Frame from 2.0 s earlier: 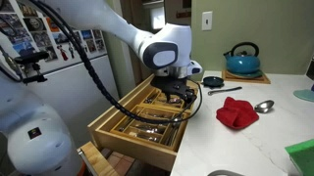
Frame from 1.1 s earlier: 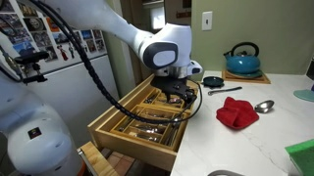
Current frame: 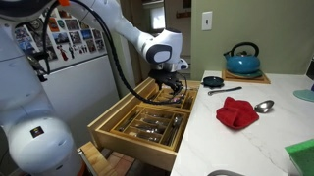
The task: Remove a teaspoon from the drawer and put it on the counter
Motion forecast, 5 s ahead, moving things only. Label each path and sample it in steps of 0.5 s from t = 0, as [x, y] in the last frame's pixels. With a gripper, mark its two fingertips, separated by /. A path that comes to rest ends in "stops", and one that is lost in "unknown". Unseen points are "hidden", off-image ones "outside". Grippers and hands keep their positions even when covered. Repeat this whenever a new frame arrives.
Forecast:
metal teaspoon: [174, 101] [174, 101] [174, 101] [174, 101] [174, 101] [174, 101] [174, 101] [174, 101] [174, 101] [175, 98] [176, 93]
gripper: [174, 96]/[161, 90] [174, 99]/[162, 94] [176, 99]/[165, 94] [175, 99]/[165, 94] [175, 100]/[165, 95] [174, 102]/[170, 100] [176, 103]/[171, 100] [175, 101]/[173, 101] [174, 100]/[174, 100] [174, 95]/[174, 95] [176, 91]/[175, 91]

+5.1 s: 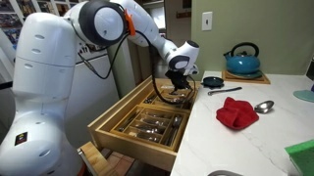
metal teaspoon: [176, 93] [182, 86] hidden hidden hidden hidden hidden hidden hidden hidden hidden
gripper: [176, 91]/[176, 90] [182, 84]/[182, 84] [193, 80]/[192, 79] [193, 84]/[193, 83] [196, 90]/[196, 89] [197, 89]/[197, 88] [199, 87]/[198, 87] [207, 86]/[206, 85] [214, 93]/[214, 92] [217, 92]/[217, 91] [219, 95]/[219, 94]

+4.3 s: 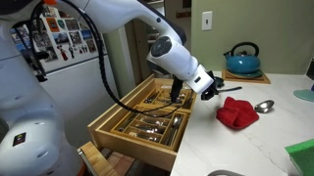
metal teaspoon: hidden hidden hidden [227, 92] [226, 96] [225, 98] stops
gripper: [216, 94]/[216, 93] [218, 93]/[218, 92] [221, 95]/[221, 94] [222, 99]/[223, 98] [222, 102]/[222, 101] [219, 103]/[220, 102] [219, 104]/[220, 103] [218, 105]/[222, 95] [209, 101]/[212, 86] [198, 101]/[197, 86] [194, 96]/[189, 83]

